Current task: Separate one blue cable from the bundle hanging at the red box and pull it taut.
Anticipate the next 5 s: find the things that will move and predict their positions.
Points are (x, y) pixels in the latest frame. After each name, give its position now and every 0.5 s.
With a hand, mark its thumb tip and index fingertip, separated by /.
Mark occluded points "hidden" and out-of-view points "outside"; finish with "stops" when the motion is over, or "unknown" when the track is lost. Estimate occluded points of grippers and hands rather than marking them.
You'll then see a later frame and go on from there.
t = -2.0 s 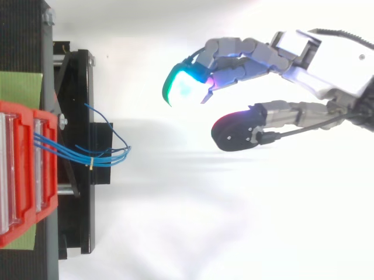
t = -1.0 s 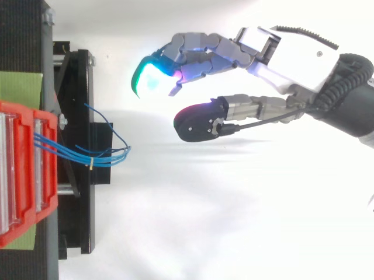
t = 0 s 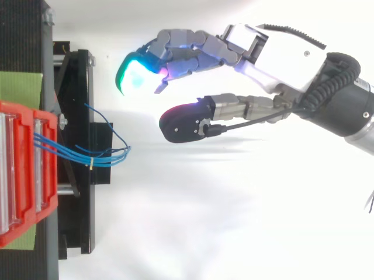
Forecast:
blue cable with yellow tag: (97, 160) (97, 160) (97, 160) (97, 161) (97, 162) (98, 164) (98, 165) (99, 166) (99, 168) (99, 174) (98, 179)
blue cable with curved end: (102, 163) (102, 163) (102, 163) (102, 166) (102, 167) (102, 169) (102, 170) (102, 171) (102, 172) (102, 179) (101, 185)
blue cable with kinked end: (96, 162) (96, 162) (96, 162) (96, 164) (96, 165) (96, 167) (97, 168) (98, 168) (98, 170) (98, 177) (97, 182)
five-fingered robot hand: (158, 116)/(130, 100) (133, 135)/(114, 120) (120, 154)/(102, 136) (116, 182)/(96, 163) (113, 192)/(91, 175) (110, 198)/(87, 183) (106, 197)/(86, 186) (103, 190)/(87, 184) (100, 184)/(88, 183) (98, 186)/(89, 190) (96, 192)/(88, 196)

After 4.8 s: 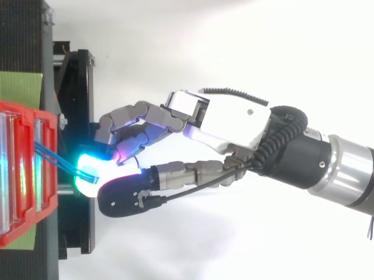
blue cable with yellow tag: (98, 178) (98, 181) (98, 179) (102, 182) (106, 184) (108, 188) (108, 192) (109, 196) (113, 201) (117, 203) (120, 198)
blue cable with curved end: (102, 184) (101, 186) (101, 184) (103, 192) (105, 199) (106, 204) (107, 208) (107, 212) (110, 215) (114, 216) (118, 213)
blue cable with kinked end: (98, 181) (97, 183) (98, 181) (101, 184) (104, 187) (106, 191) (107, 195) (107, 200) (111, 205) (114, 207) (118, 201)
five-fingered robot hand: (96, 188)/(89, 194) (95, 198)/(86, 198) (91, 192)/(84, 197) (94, 201)/(88, 200) (98, 209)/(93, 202) (100, 213)/(95, 205) (99, 211)/(95, 208) (98, 208)/(95, 211) (100, 211)/(100, 214) (106, 213)/(104, 215) (116, 218)/(111, 211)

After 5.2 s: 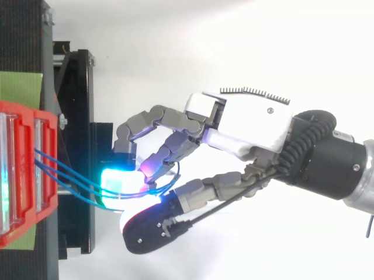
blue cable with yellow tag: (122, 195) (125, 194) (125, 195) (126, 198) (126, 197) (127, 196) (127, 195) (129, 193) (130, 192) (133, 193) (134, 191)
blue cable with curved end: (120, 211) (123, 209) (123, 209) (124, 211) (125, 212) (125, 211) (126, 211) (128, 208) (129, 208) (132, 208) (133, 209)
blue cable with kinked end: (119, 198) (123, 197) (123, 198) (124, 200) (124, 200) (125, 199) (126, 198) (127, 195) (128, 194) (131, 195) (133, 194)
five-fingered robot hand: (121, 221)/(114, 209) (130, 228)/(120, 208) (123, 209)/(120, 208) (128, 216)/(122, 210) (131, 218)/(124, 210) (130, 210)/(125, 209) (128, 202)/(127, 208) (135, 204)/(130, 205) (136, 203)/(131, 204) (146, 209)/(138, 204) (148, 211)/(140, 204)

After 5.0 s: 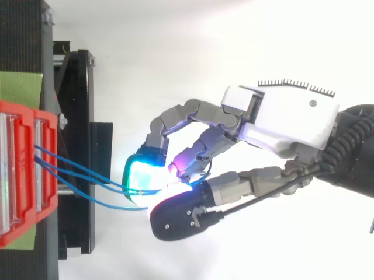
blue cable with yellow tag: (134, 191) (137, 188) (138, 185) (138, 185) (139, 183) (140, 183) (140, 181) (140, 180) (141, 177) (142, 178) (144, 184)
blue cable with curved end: (133, 209) (135, 207) (136, 204) (137, 201) (132, 211) (129, 214) (125, 219) (125, 220) (127, 219) (127, 222) (129, 219)
blue cable with kinked end: (133, 194) (135, 192) (136, 190) (137, 190) (137, 187) (138, 188) (138, 185) (138, 185) (139, 182) (140, 183) (141, 190)
five-fingered robot hand: (148, 211)/(140, 204) (150, 199)/(146, 201) (151, 196)/(148, 196) (151, 195)/(148, 196) (159, 194)/(155, 193) (171, 209)/(161, 192) (174, 216)/(162, 191) (167, 197)/(162, 191) (167, 193)/(161, 188) (164, 185)/(162, 190) (166, 194)/(162, 191)

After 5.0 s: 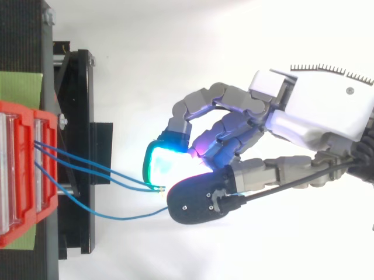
blue cable with yellow tag: (144, 184) (147, 184) (148, 170) (146, 161) (145, 159) (146, 155) (147, 149) (148, 145) (148, 146) (150, 136) (151, 132)
blue cable with curved end: (129, 219) (130, 218) (129, 221) (125, 187) (124, 171) (134, 162) (130, 167) (127, 174) stops
blue cable with kinked end: (141, 190) (141, 195) (140, 195) (138, 199) (138, 200) (140, 194) (141, 188) (141, 185) (142, 185) (144, 177) (146, 167)
five-fingered robot hand: (166, 194)/(162, 191) (168, 204)/(162, 192) (166, 199)/(162, 193) (171, 211)/(163, 194) (168, 194)/(163, 194) (162, 170)/(165, 188) (166, 166)/(167, 183) (165, 150)/(170, 172) (166, 152)/(171, 170) (172, 150)/(175, 166) (176, 146)/(178, 162)

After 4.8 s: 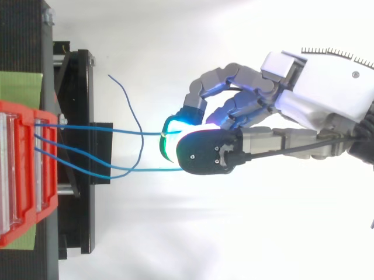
blue cable with yellow tag: (150, 134) (153, 129) (154, 118) (154, 111) (154, 111) (154, 110) (154, 110) (155, 109) (155, 111) (155, 117) (155, 121)
blue cable with curved end: (126, 174) (126, 174) (126, 172) (126, 171) (129, 171) (129, 168) (122, 165) stops
blue cable with kinked end: (146, 170) (148, 164) (149, 154) (149, 152) (136, 162) (117, 167) (109, 164) (107, 166) stops
five-fingered robot hand: (176, 148)/(178, 163) (176, 144)/(178, 160) (186, 124)/(186, 140) (192, 111)/(190, 128) (193, 111)/(188, 126) (193, 111)/(187, 126) (193, 111)/(188, 127) (192, 107)/(190, 127) (192, 106)/(191, 127) (193, 111)/(192, 128) (193, 116)/(193, 131)

